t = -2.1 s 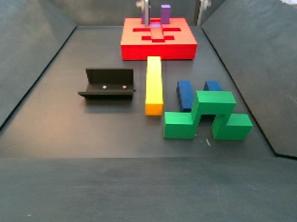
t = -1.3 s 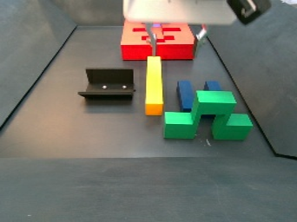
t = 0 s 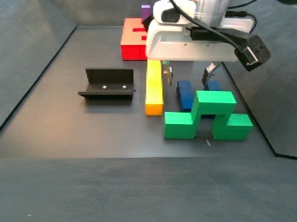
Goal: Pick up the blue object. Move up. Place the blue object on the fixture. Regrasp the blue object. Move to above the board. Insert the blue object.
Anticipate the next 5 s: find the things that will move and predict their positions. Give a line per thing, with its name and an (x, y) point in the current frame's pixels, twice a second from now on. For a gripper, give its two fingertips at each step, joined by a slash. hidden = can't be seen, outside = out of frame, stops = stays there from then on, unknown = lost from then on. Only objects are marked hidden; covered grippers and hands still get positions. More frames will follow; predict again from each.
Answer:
blue U-shaped block: (202, 99) (204, 99) (206, 99) (206, 99) (206, 99) (206, 99) (209, 98) (210, 98) (208, 95) (206, 93) (199, 82)
gripper: (169, 82)/(201, 83) (170, 88)/(202, 89) (172, 89)/(204, 90) (172, 89)/(204, 90) (172, 88)/(203, 90) (172, 88)/(203, 90) (178, 88)/(197, 89) (181, 88)/(195, 89) (180, 86)/(194, 87) (179, 83)/(193, 84) (181, 67)/(196, 68)

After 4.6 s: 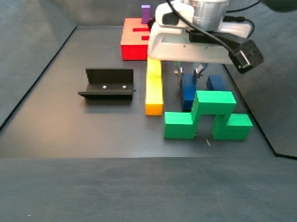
blue U-shaped block: (206, 93) (197, 80) (189, 66) (180, 53) (163, 46) (150, 44) (138, 47) (127, 53) (118, 55) (110, 57) (108, 67)
gripper: (178, 83)/(192, 84) (181, 67)/(196, 68) (168, 55)/(184, 56) (151, 41)/(168, 42) (137, 31)/(154, 32) (125, 27)/(142, 28) (113, 27)/(129, 28) (103, 37)/(119, 38) (94, 38)/(110, 39) (86, 41)/(101, 42) (86, 51)/(102, 52)

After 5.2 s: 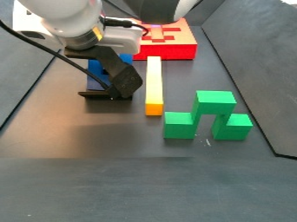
gripper: (87, 54)/(102, 56) (83, 56)/(98, 58) (84, 57)/(99, 58) (67, 49)/(102, 52) (61, 47)/(97, 49) (60, 52)/(95, 52) (63, 56)/(99, 56) (65, 54)/(100, 54) (68, 55)/(102, 55) (71, 60)/(105, 61) (71, 59)/(104, 60)

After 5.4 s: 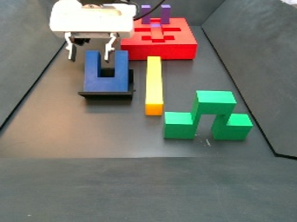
blue U-shaped block: (107, 73) (107, 73) (107, 73) (105, 72) (108, 71) (110, 72) (106, 46) (99, 7) hidden hidden hidden
gripper: (72, 60)/(105, 61) (73, 62)/(106, 63) (74, 63)/(106, 64) (83, 63)/(98, 63) (86, 62)/(101, 62) (87, 61)/(101, 61) (82, 42)/(98, 42) outside outside outside outside

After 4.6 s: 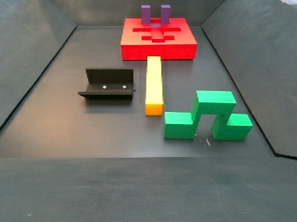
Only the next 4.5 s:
blue U-shaped block: hidden hidden hidden hidden hidden (151, 16) (153, 18) (157, 22) (159, 23) (160, 25)
gripper: outside outside outside outside (132, 9)/(145, 9) (130, 9)/(143, 8) (134, 7)/(147, 7) (136, 13)/(149, 13) (141, 13)/(153, 14) (141, 14)/(153, 15)

